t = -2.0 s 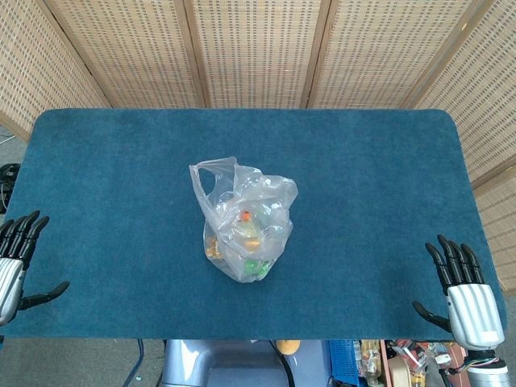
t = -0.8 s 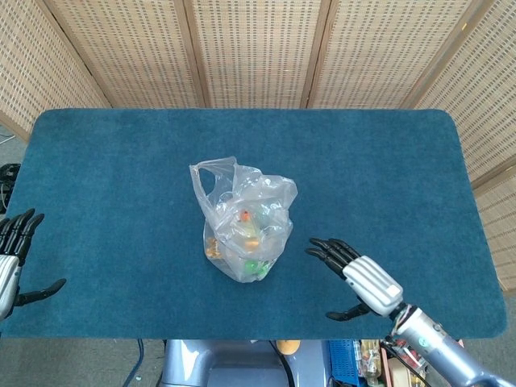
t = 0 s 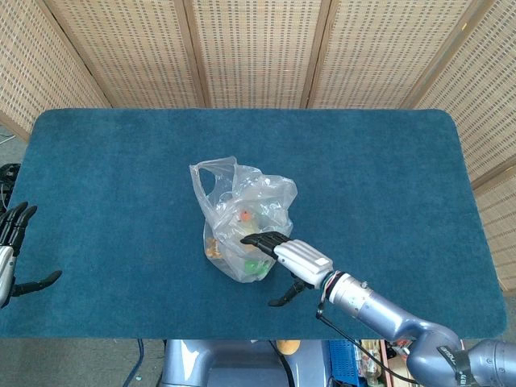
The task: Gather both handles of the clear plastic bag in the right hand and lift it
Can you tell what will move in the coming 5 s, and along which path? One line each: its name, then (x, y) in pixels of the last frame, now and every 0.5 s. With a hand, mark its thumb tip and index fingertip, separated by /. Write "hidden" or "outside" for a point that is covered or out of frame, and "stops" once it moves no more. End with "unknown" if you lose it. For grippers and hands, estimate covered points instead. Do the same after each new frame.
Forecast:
left robot hand: (60, 272)/(36, 206) (58, 269)/(33, 205) (59, 268)/(35, 203) (59, 266)/(35, 201) (60, 264)/(35, 200) (61, 267)/(37, 202) (63, 267)/(38, 202) (64, 267)/(40, 202) (65, 264)/(41, 199) (75, 246)/(55, 182) (103, 200)/(103, 141)
right robot hand: (268, 304)/(240, 241) (239, 303)/(214, 244) (227, 289)/(206, 234) (223, 284)/(211, 238) (202, 267)/(201, 225) (215, 225)/(207, 201) (224, 213)/(219, 200) (231, 215)/(229, 209) (241, 213)/(241, 212) (252, 210)/(253, 213) (256, 212)/(257, 215)

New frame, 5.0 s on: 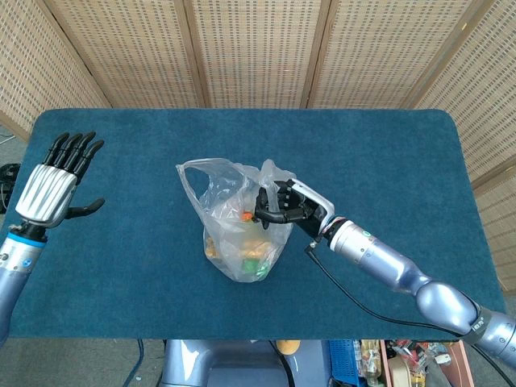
left robot hand: (103, 200)/(103, 141) (152, 184)/(169, 139) (186, 184)/(202, 158) (209, 163)/(219, 132) (211, 160)/(223, 128) (219, 165)/(234, 134) (235, 171)/(252, 139) (245, 173)/(264, 141) (250, 170)/(269, 138) (253, 168)/(271, 135) (254, 167)/(272, 134)
right robot hand: (256, 212)/(257, 215) (260, 205)/(262, 211) (260, 205)/(261, 211) (263, 205)/(264, 211) (264, 206)/(270, 202) (256, 209)/(266, 191) (246, 212)/(253, 193) (243, 209)/(248, 189) (237, 216)/(247, 191) (229, 222)/(242, 193) (224, 220)/(236, 192)

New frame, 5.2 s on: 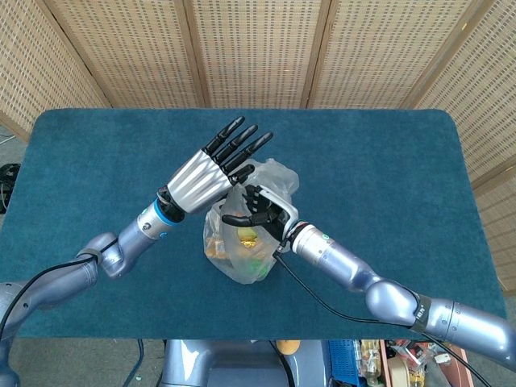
left robot hand: (254, 167)/(272, 134) (255, 165)/(272, 131) (258, 160)/(272, 127) (253, 160)/(269, 128) (241, 164)/(265, 132) (233, 166)/(257, 123) (235, 167)/(261, 121) (244, 168)/(272, 121) (260, 171)/(291, 123) (261, 172)/(292, 124) (256, 171)/(286, 123)
right robot hand: (223, 219)/(234, 192) (221, 219)/(230, 191) (220, 217)/(226, 189) (221, 214)/(221, 187) (222, 212)/(214, 185) (221, 211)/(212, 183) (216, 212)/(208, 182) (210, 214)/(205, 183) (211, 213)/(207, 185) (212, 211)/(208, 187) (215, 209)/(209, 193)

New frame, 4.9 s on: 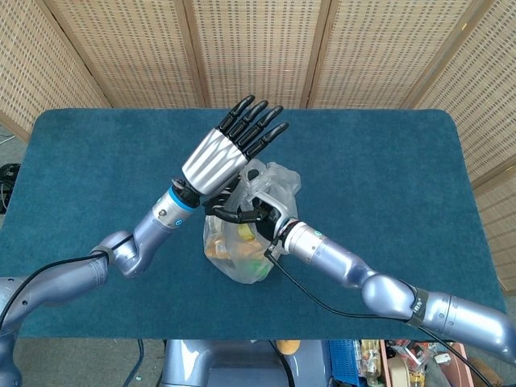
clear plastic bag with groceries: (250, 221) (250, 221) (250, 220) (250, 219) (251, 218) (252, 218) (251, 217) (251, 216) (250, 215) (246, 213) (238, 202)
left robot hand: (257, 172)/(288, 124) (252, 168)/(281, 119) (246, 169)/(276, 119) (234, 175)/(265, 116) (212, 171)/(225, 106) (142, 155)/(141, 86) (63, 190)/(43, 122) (34, 224)/(0, 158) (27, 242)/(0, 177) (31, 248)/(0, 184) (36, 248)/(0, 185)
right robot hand: (213, 210)/(208, 192) (221, 205)/(211, 198) (225, 201)/(216, 201) (231, 204)/(222, 204) (236, 201)/(226, 200) (242, 194)/(232, 193) (243, 187)/(238, 188) (245, 191)/(240, 193) (241, 187)/(238, 189) (225, 176)/(219, 175) (209, 160)/(202, 157)

